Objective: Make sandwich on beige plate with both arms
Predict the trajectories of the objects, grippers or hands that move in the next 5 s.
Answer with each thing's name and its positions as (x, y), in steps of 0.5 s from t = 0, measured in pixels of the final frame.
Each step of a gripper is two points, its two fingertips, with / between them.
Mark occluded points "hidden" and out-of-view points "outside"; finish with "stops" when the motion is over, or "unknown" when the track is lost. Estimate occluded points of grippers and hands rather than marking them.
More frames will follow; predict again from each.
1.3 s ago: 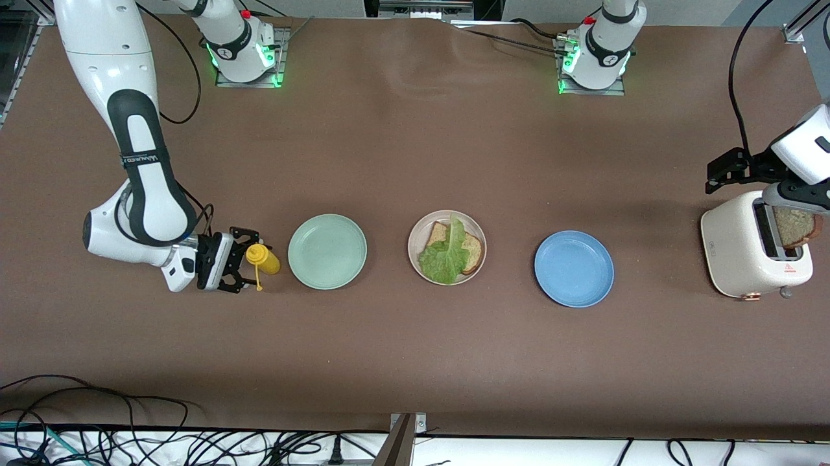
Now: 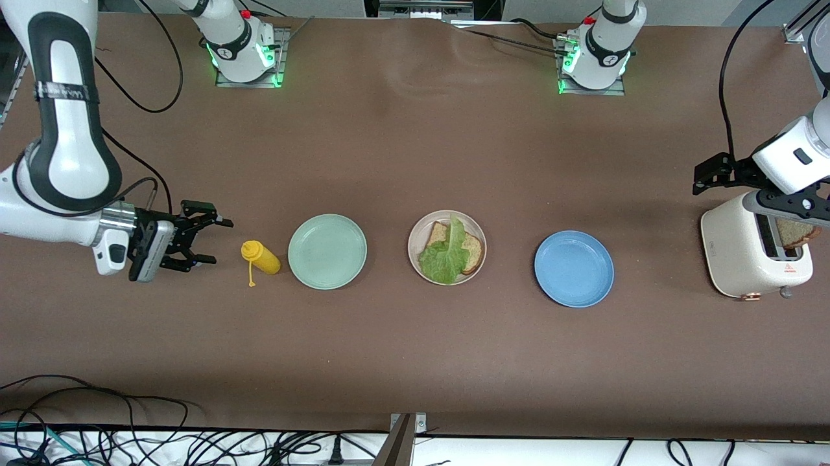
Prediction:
toasted bread slice: (795, 224) (795, 224) (795, 223) (796, 221) (796, 220) (796, 220) (796, 220) (796, 220) (786, 218) (744, 210) (652, 207)
robot's left gripper: (697, 190)/(748, 201) (697, 189)/(748, 200) (711, 189)/(763, 198) (759, 190)/(811, 192) (768, 197)/(819, 197) (789, 207)/outside (796, 212)/outside (798, 218)/(809, 219) (817, 209)/(823, 210) (796, 194)/(801, 195) (667, 203)/(670, 205)
robot's right gripper: (214, 258)/(230, 225) (177, 250)/(205, 225) (129, 222)/(168, 209) (113, 190)/(157, 188) (107, 183)/(152, 182) (102, 172)/(149, 175) (92, 163)/(142, 170) (79, 161)/(129, 170) (78, 159)/(129, 167) (93, 160)/(144, 166) (106, 162)/(156, 167)

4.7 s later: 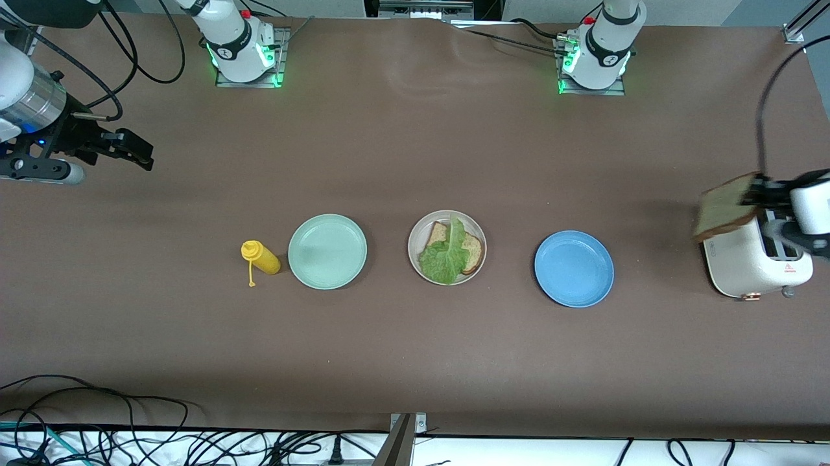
toasted bread slice: (728, 207) (602, 207) (517, 205) (466, 215) (452, 231) (448, 236) stops
robot's left gripper: (747, 199)/(751, 201) (614, 205)/(616, 207) (524, 211)/(525, 213) (478, 217)/(479, 219) (467, 230)/(467, 231) (460, 236)/(461, 237) (471, 241)/(478, 254) (498, 246)/(510, 269) (539, 248)/(566, 273) (605, 225)/(649, 250) (689, 165)/(741, 182)

